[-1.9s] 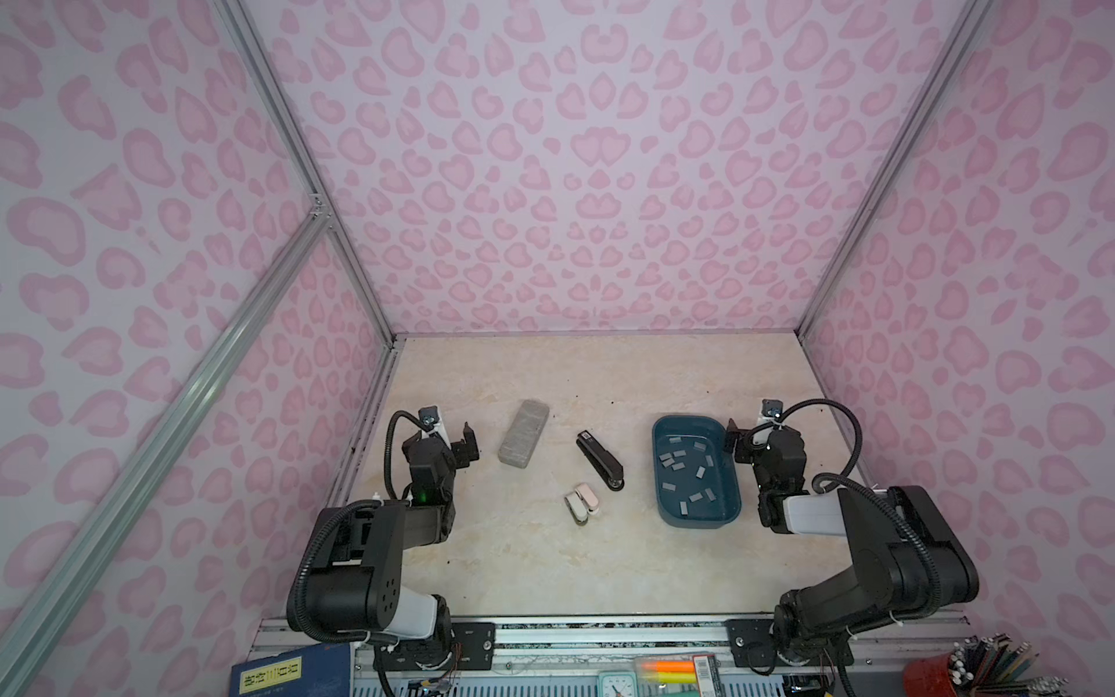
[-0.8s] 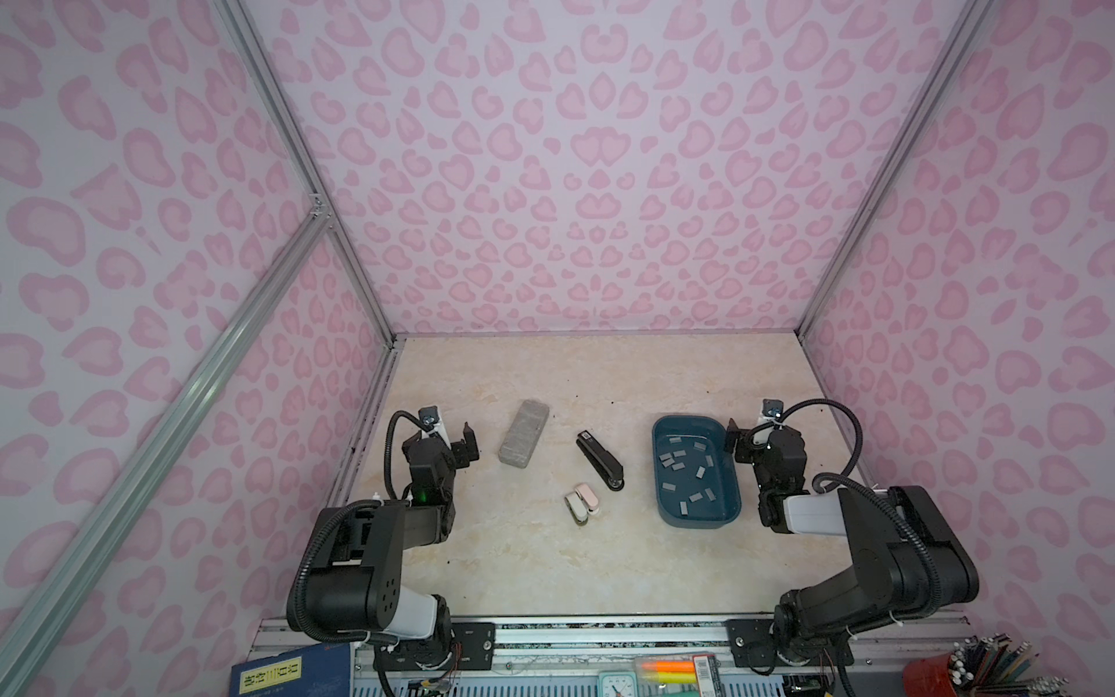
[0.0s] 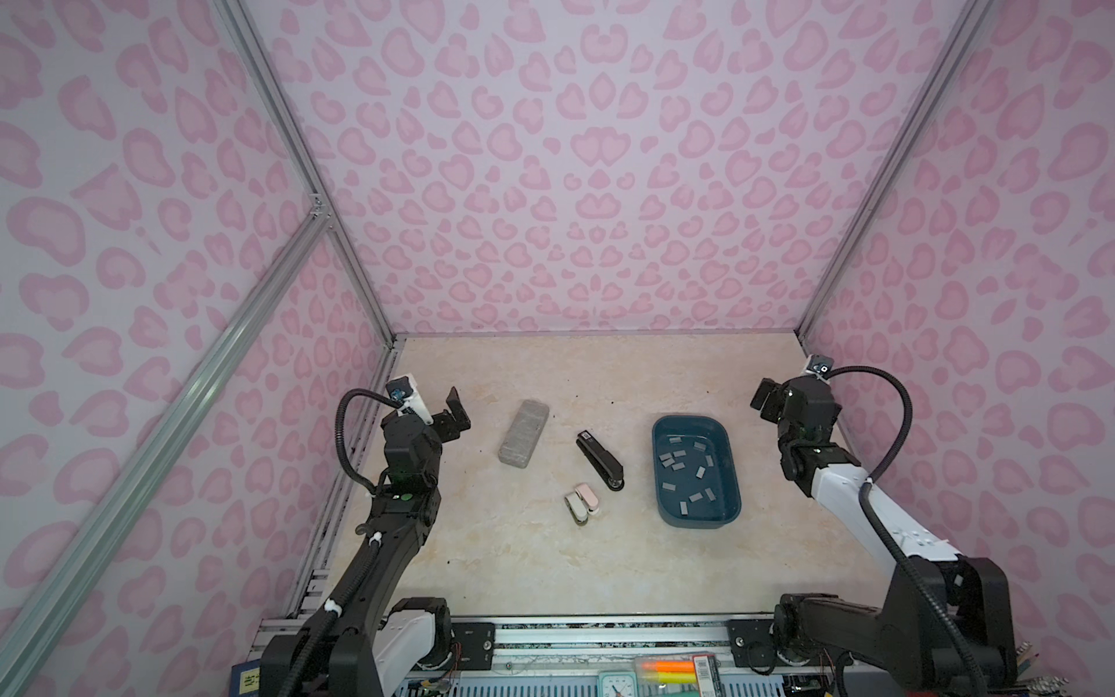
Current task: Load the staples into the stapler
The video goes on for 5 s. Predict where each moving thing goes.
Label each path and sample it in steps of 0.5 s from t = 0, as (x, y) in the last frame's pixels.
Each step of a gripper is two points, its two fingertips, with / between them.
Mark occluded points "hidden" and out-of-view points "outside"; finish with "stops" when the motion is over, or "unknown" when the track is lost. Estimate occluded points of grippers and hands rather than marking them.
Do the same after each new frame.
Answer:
black stapler: (599, 460) (599, 460) (599, 460) (599, 460) (599, 460) (599, 460) (599, 460) (599, 460) (599, 460) (601, 450) (581, 388)
robot's left gripper: (409, 402)/(455, 390) (422, 366)/(453, 339) (425, 328)/(465, 314) (539, 381)/(560, 419) (604, 429)/(597, 464) (626, 447)/(611, 481) (619, 456)/(606, 486) (617, 457)/(605, 484) (615, 458)/(606, 477) (613, 456)/(608, 467) (601, 374)/(603, 387)
robot's right gripper: (768, 382)/(816, 399) (721, 426)/(760, 436) (713, 421)/(754, 425) (715, 420)/(756, 424) (718, 424)/(759, 429) (714, 425)/(755, 431) (713, 426)/(755, 431) (713, 426)/(754, 431) (712, 427)/(752, 433) (711, 426)/(752, 432) (725, 421)/(764, 435)

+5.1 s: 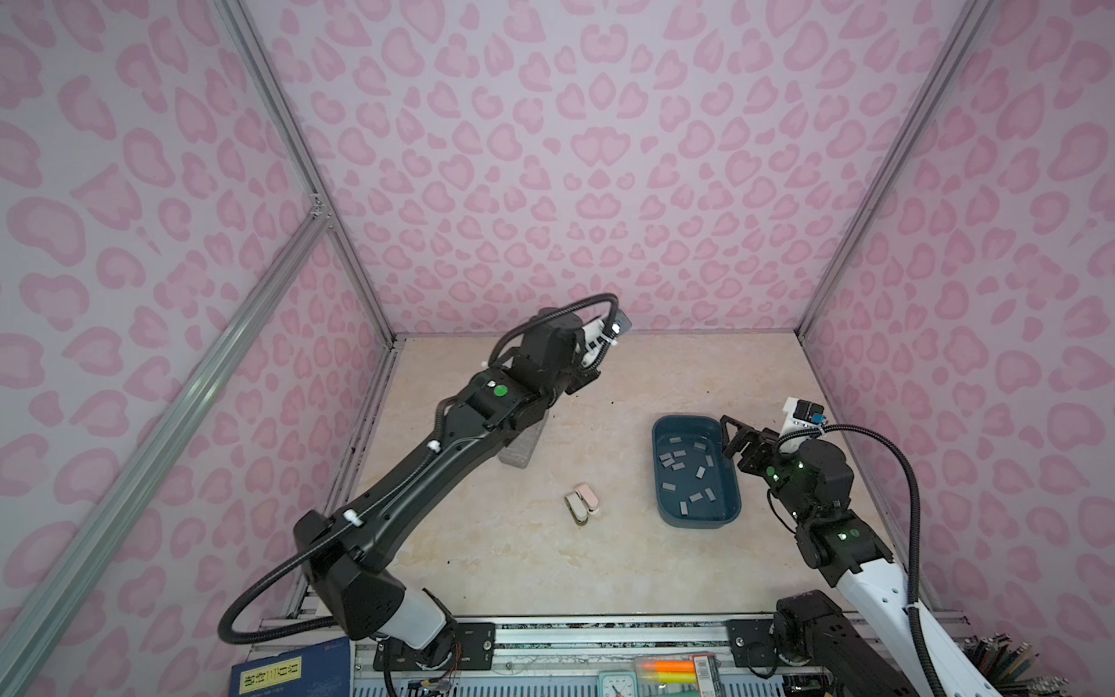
black stapler: (573, 368) (582, 403) (573, 416) (563, 429) (558, 439) (577, 451) (587, 458) stops
robot's left gripper: (581, 333)/(590, 345) (574, 388)/(586, 396) (551, 453)/(563, 461) (543, 439)/(556, 446) (551, 424)/(563, 433) (584, 437)/(593, 449) stops
robot's right gripper: (722, 418)/(760, 430) (696, 432)/(736, 434) (653, 442)/(692, 438) (624, 394)/(666, 386) (604, 397)/(640, 388) (610, 414)/(645, 403) (601, 414)/(633, 406) (602, 413)/(624, 408) (594, 409)/(614, 405) (610, 402)/(627, 400) (625, 401)/(644, 400)

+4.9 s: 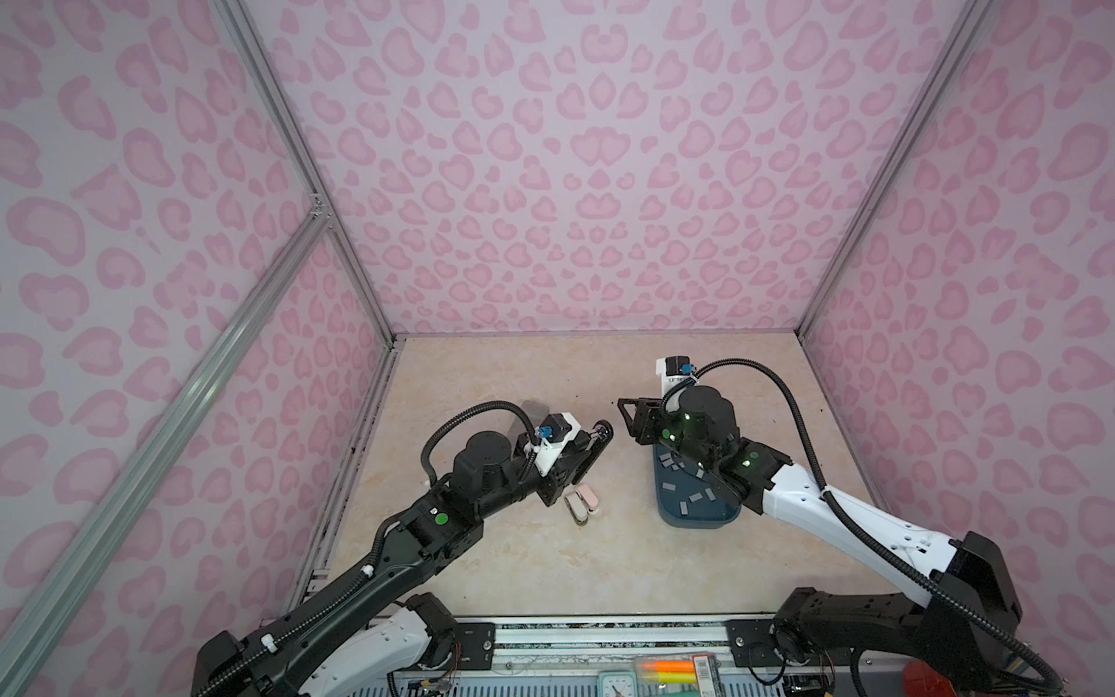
black stapler: (587, 453) (589, 454) (590, 458) (589, 464) (588, 473) (589, 467) (591, 448) (594, 430) (580, 475) (574, 503) (579, 506)
robot's left gripper: (579, 439)/(589, 452) (581, 440)/(591, 452) (585, 443)/(593, 455) (586, 446)/(595, 458) (584, 452)/(592, 464) (585, 452)/(593, 466) (588, 455)/(595, 469) (600, 411)/(605, 428) (583, 478)/(581, 494) (589, 494)/(585, 510) (595, 493)/(591, 509)
robot's right gripper: (619, 401)/(636, 401) (611, 411)/(625, 405) (615, 424)/(628, 419) (602, 429)/(610, 425) (609, 441)/(616, 439) (615, 455)/(622, 453) (619, 460)/(628, 455) (652, 465)/(671, 452) (637, 501)/(650, 475) (610, 517)/(619, 489) (598, 519)/(604, 497)

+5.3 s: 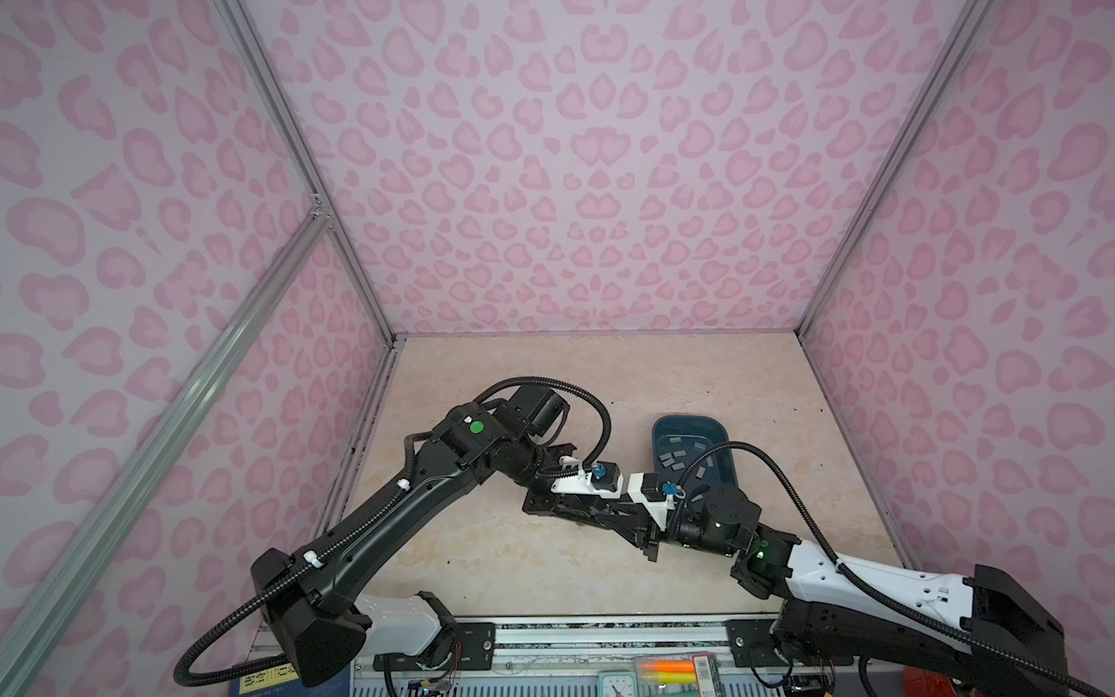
black stapler: (584, 509) (586, 512) (582, 510) (578, 507) (578, 498) (580, 486) (590, 473) (600, 460) stops
robot's left gripper: (593, 498)/(589, 514) (595, 502)/(590, 519) (595, 503)/(590, 520) (586, 490)/(582, 509) (565, 470)/(562, 489) (545, 447)/(543, 465) (536, 428)/(539, 455) (516, 376)/(532, 395) (594, 391)/(608, 405) (583, 382)/(600, 396) (512, 392)/(555, 397)
robot's right gripper: (596, 515)/(599, 501) (590, 517)/(593, 503) (584, 516)/(589, 498) (583, 511)/(585, 503) (598, 510)/(599, 502) (622, 503)/(624, 495) (638, 494)/(641, 488) (632, 482)/(636, 477) (638, 481)/(643, 476) (641, 476)/(646, 471) (637, 467)/(643, 464)

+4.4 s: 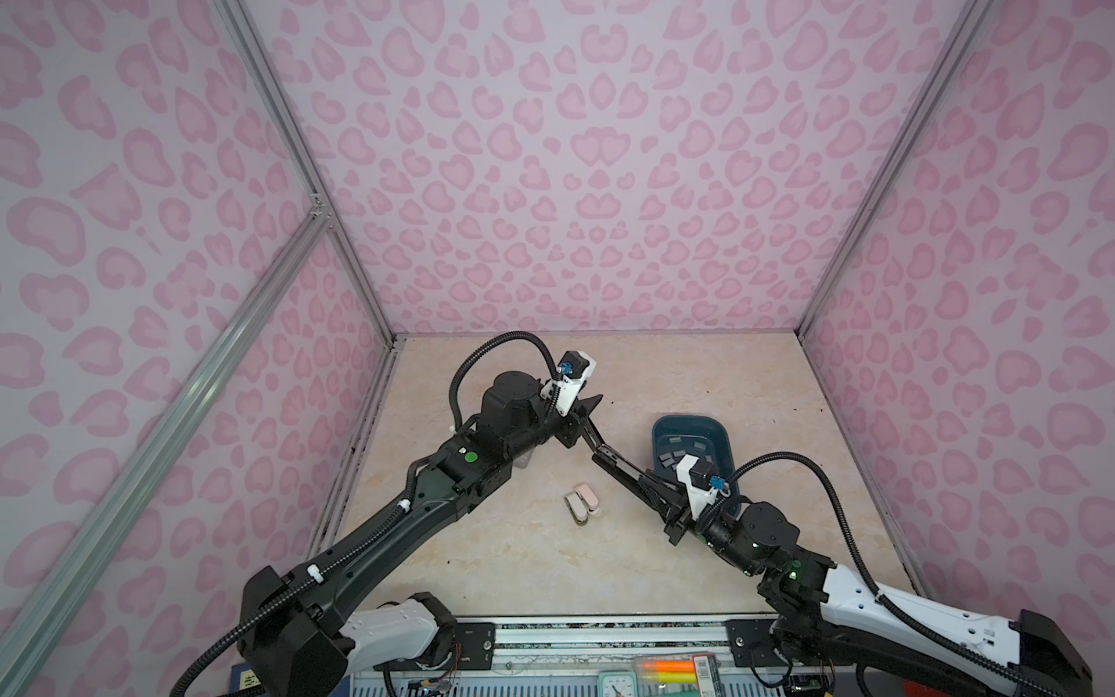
robot's left gripper: (586, 384)/(601, 397) (519, 377)/(563, 386) (505, 440)/(542, 444) (511, 433)/(548, 438) (503, 432)/(541, 437) (501, 432)/(540, 438) (510, 435)/(550, 443) (520, 435)/(556, 446) (522, 406)/(543, 416) (565, 384)/(574, 411) (598, 463)/(594, 483)
robot's right gripper: (640, 479)/(644, 473) (638, 468)/(643, 465) (628, 472)/(633, 470) (608, 477)/(614, 476) (610, 475)/(616, 474) (605, 473)/(628, 468) (618, 453)/(647, 444) (647, 444)/(679, 434) (659, 411)/(689, 404) (674, 397)/(707, 392) (683, 400)/(717, 394)

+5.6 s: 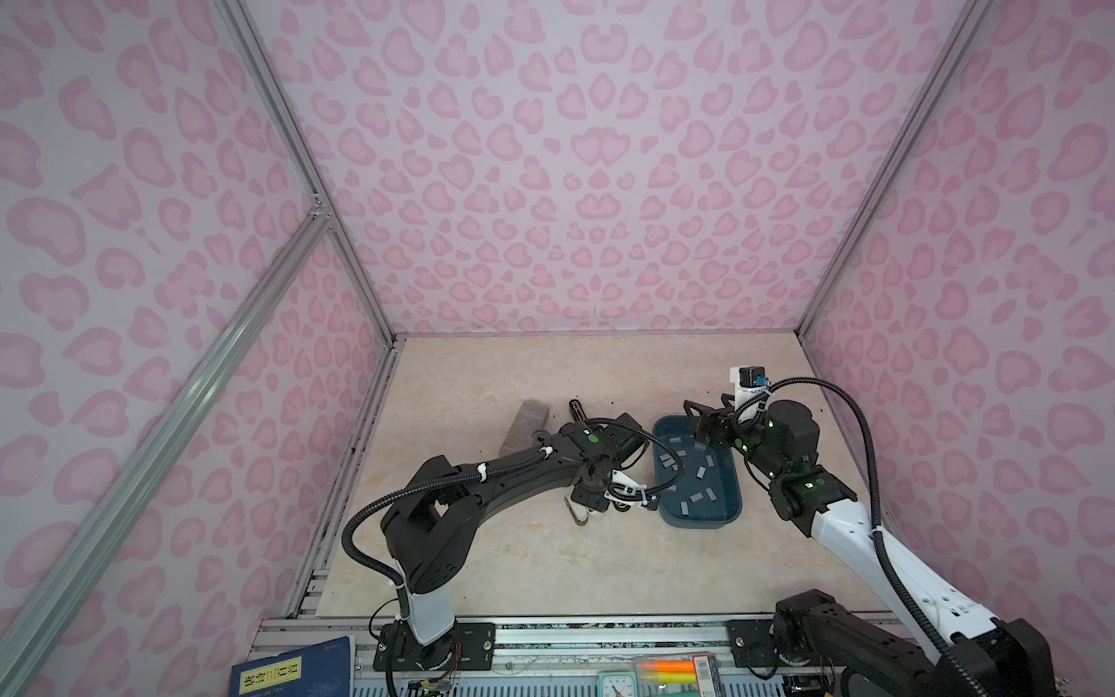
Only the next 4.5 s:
small pink stapler: hidden hidden hidden hidden hidden hidden hidden (556, 443) (547, 447) (569, 463)
robot's left gripper: (605, 480)/(597, 500) (601, 489)/(593, 509) (594, 499)/(587, 514) (601, 483)/(595, 500) (592, 490)/(587, 502) (601, 483)/(598, 494) (580, 421)/(587, 430) (551, 440)/(561, 446) (538, 447)/(548, 453) (565, 463)/(573, 471)
robot's right gripper: (686, 402)/(720, 396) (685, 403)/(719, 396) (685, 403)/(719, 397) (683, 403)/(717, 397) (683, 404)/(716, 398) (683, 404)/(717, 398) (702, 392)/(735, 394) (664, 429)/(692, 427) (671, 462)/(696, 456) (660, 477)/(679, 469)

